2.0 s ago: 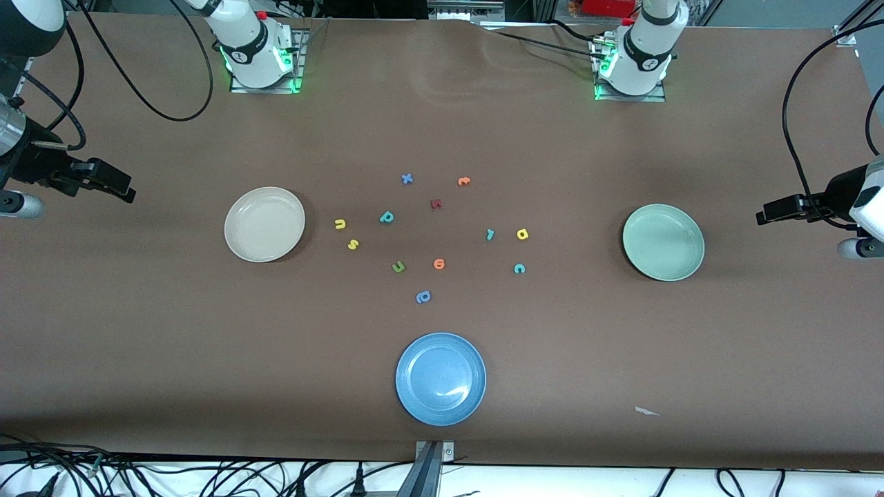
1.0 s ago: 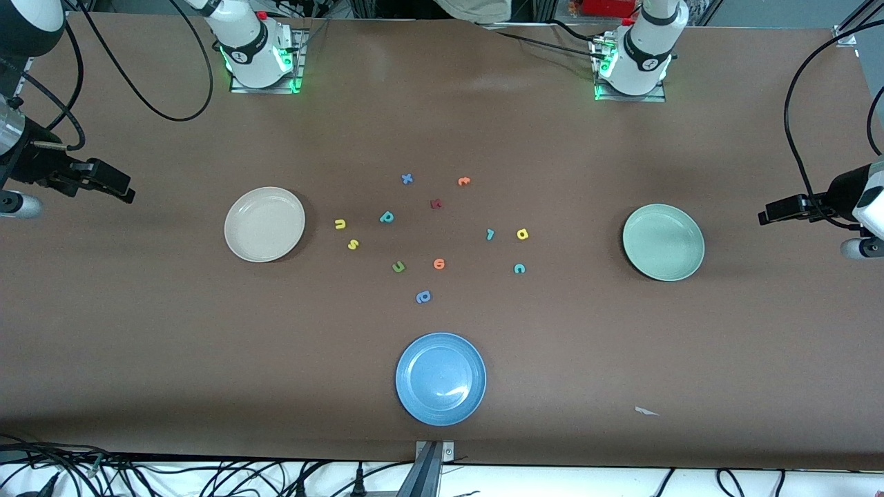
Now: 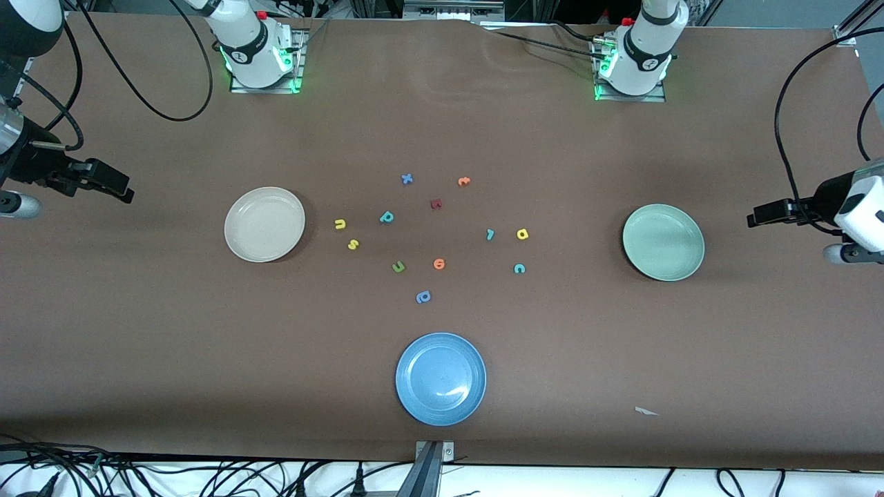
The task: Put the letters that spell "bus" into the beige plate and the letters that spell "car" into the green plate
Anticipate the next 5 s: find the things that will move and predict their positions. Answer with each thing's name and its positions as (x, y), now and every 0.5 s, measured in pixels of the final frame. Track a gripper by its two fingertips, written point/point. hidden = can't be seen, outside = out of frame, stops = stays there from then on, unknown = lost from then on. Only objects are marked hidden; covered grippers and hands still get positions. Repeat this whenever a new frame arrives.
robot's left gripper: (750, 222)/(795, 220) (721, 226)/(765, 224) (722, 226)/(766, 224) (734, 223)/(780, 221) (736, 215)/(785, 214) (737, 215)/(786, 214) (737, 215)/(786, 214) (737, 215)/(786, 214) (736, 213)/(785, 212) (734, 213)/(783, 212) (716, 216)/(764, 214)
robot's right gripper: (79, 192)/(130, 198) (78, 192)/(129, 198) (78, 192)/(129, 198) (78, 192)/(129, 198) (78, 192)/(129, 198) (78, 192)/(129, 198) (78, 192)/(129, 198) (78, 192)/(129, 198) (105, 191)/(156, 195) (207, 198)/(255, 199) (293, 212)/(332, 218)

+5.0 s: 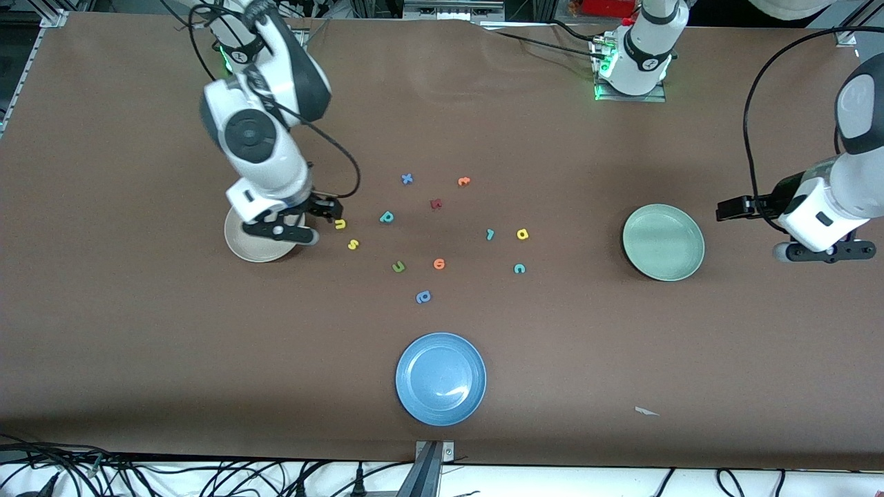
yellow letter s: (354, 244) (354, 244) (354, 244) (354, 244) (354, 244) (354, 244) (343, 245) (309, 247) hidden (276, 233) (276, 233)
robot's left gripper: (718, 215)/(766, 214) (656, 221)/(700, 216) (599, 245)/(637, 232) (557, 274)/(588, 254) (525, 277)/(553, 256) (513, 274)/(539, 258) (512, 279)/(537, 265) (509, 277)/(533, 264) (509, 275)/(528, 265) (510, 274)/(525, 266) (511, 272)/(519, 267)
robot's right gripper: (288, 212)/(329, 218) (327, 218)/(352, 228) (337, 234)/(359, 246) (342, 234)/(361, 247) (344, 236)/(362, 249) (348, 240)/(361, 250) (351, 245)/(357, 250) (300, 241)/(307, 246) (273, 231)/(279, 236) (259, 218)/(286, 237) (307, 216)/(330, 239)

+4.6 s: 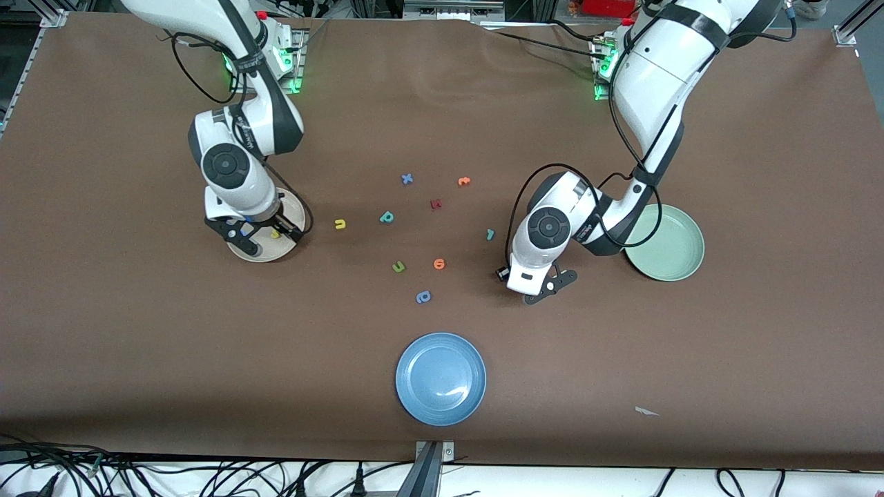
robot's left gripper: (511, 274)/(524, 266) (511, 272)/(519, 267) (539, 268)/(549, 263) (630, 238)/(642, 236) (682, 226)/(693, 225) (665, 227)/(675, 226) (663, 235)/(692, 231) (607, 235)/(643, 226) (534, 243)/(565, 228) (518, 247)/(546, 231) (511, 242)/(537, 228)
robot's right gripper: (263, 216)/(291, 237) (316, 218)/(336, 239) (330, 225)/(343, 240) (333, 220)/(346, 235) (337, 217)/(349, 232) (338, 219)/(348, 231) (338, 223)/(344, 230) (334, 220)/(341, 228) (277, 207)/(285, 215) (250, 209)/(258, 215) (247, 207)/(265, 221)

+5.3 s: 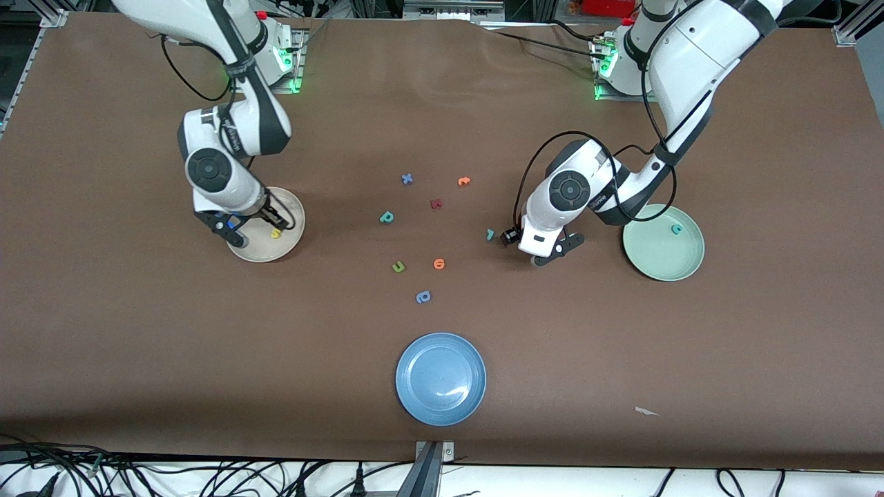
robot's left gripper: (509, 240)/(533, 227) (513, 240)/(532, 229) (516, 239)/(528, 232) (518, 239)/(526, 234) (542, 253)/(551, 248) (616, 238)/(627, 234) (662, 227)/(673, 225) (653, 225)/(664, 223) (646, 235)/(679, 229) (610, 237)/(645, 226) (544, 244)/(575, 227)
robot's right gripper: (257, 204)/(281, 223) (334, 193)/(353, 214) (375, 206)/(388, 221) (380, 210)/(393, 224) (380, 212)/(393, 224) stops

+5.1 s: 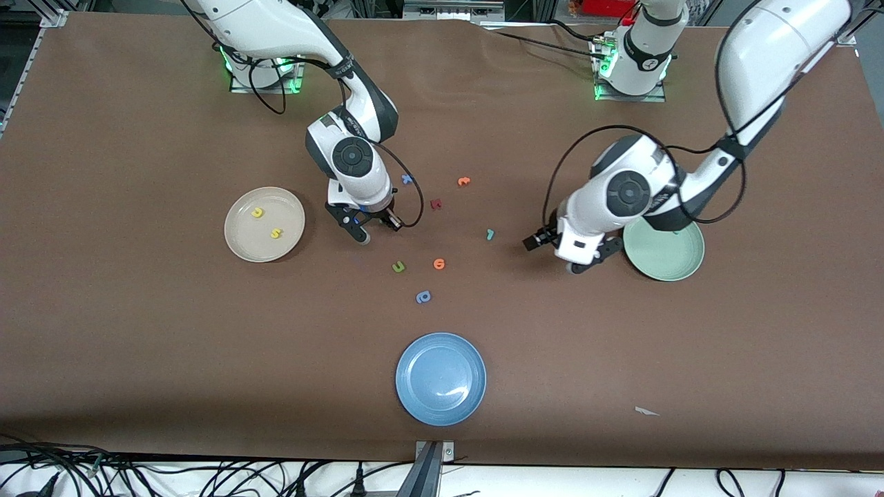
robot's left gripper: (529, 243)/(559, 225) (493, 244)/(519, 227) (481, 244)/(505, 227) (476, 238)/(499, 222) (480, 239)/(496, 227) (482, 238)/(492, 230) (484, 237)/(489, 233) (492, 250)/(497, 246) (547, 253)/(553, 249) (629, 239)/(635, 236) (649, 235)/(655, 233)
robot's right gripper: (384, 217)/(390, 224) (363, 212)/(371, 219) (298, 215)/(307, 221) (257, 206)/(267, 210) (268, 207)/(277, 212) (263, 203)/(286, 214) (245, 195)/(282, 211) (200, 177)/(245, 186) (138, 168)/(188, 177) (121, 194)/(170, 202) (88, 184)/(141, 186)

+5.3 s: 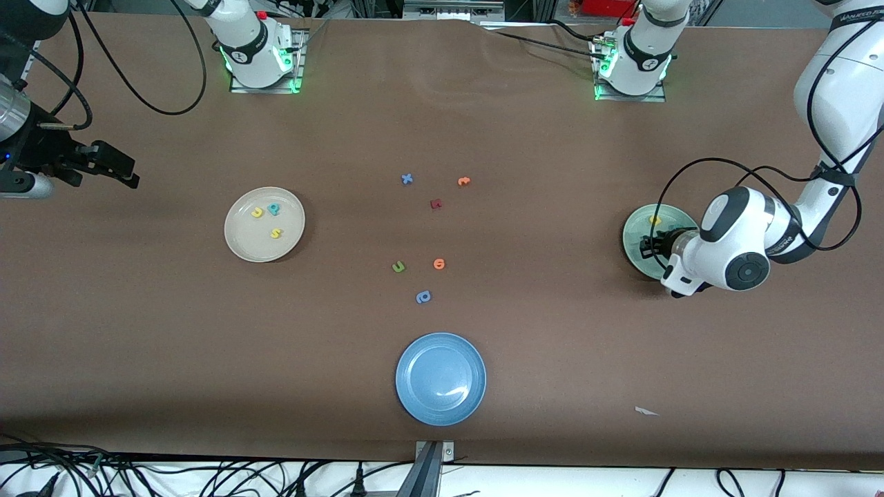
robot's left gripper: (646, 238)/(657, 234) (667, 257)/(702, 243) (711, 255)/(749, 239) (710, 253)/(748, 238) (711, 253)/(749, 238) (716, 256)/(754, 240) (720, 257)/(758, 241) (736, 265)/(775, 249) (736, 254)/(778, 237) (750, 223)/(795, 212) (747, 211)/(793, 206)

